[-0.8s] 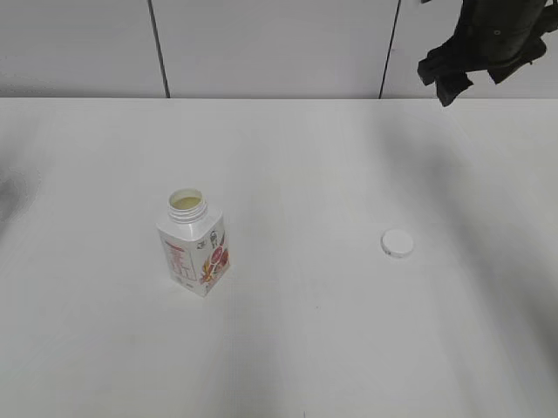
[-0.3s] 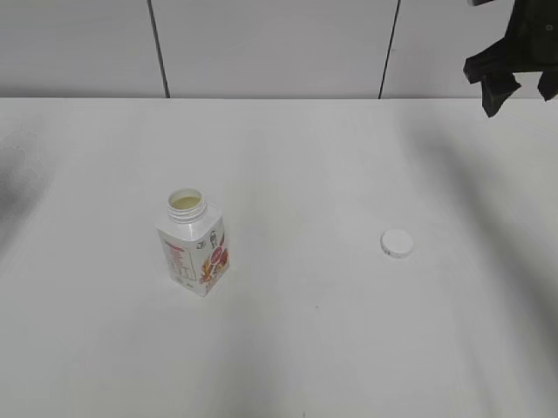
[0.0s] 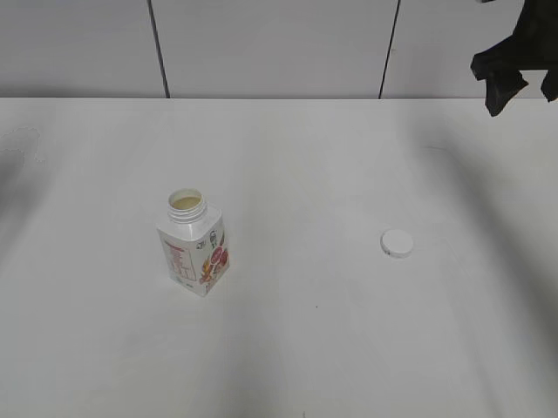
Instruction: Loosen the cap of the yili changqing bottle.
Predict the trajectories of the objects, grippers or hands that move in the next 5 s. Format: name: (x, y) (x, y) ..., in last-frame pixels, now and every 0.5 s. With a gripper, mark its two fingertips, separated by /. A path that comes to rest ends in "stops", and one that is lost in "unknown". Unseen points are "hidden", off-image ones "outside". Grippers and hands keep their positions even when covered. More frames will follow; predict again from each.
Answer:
robot's right gripper: (494, 112)/(542, 98) (510, 72)/outside outside outside outside outside outside outside outside stops

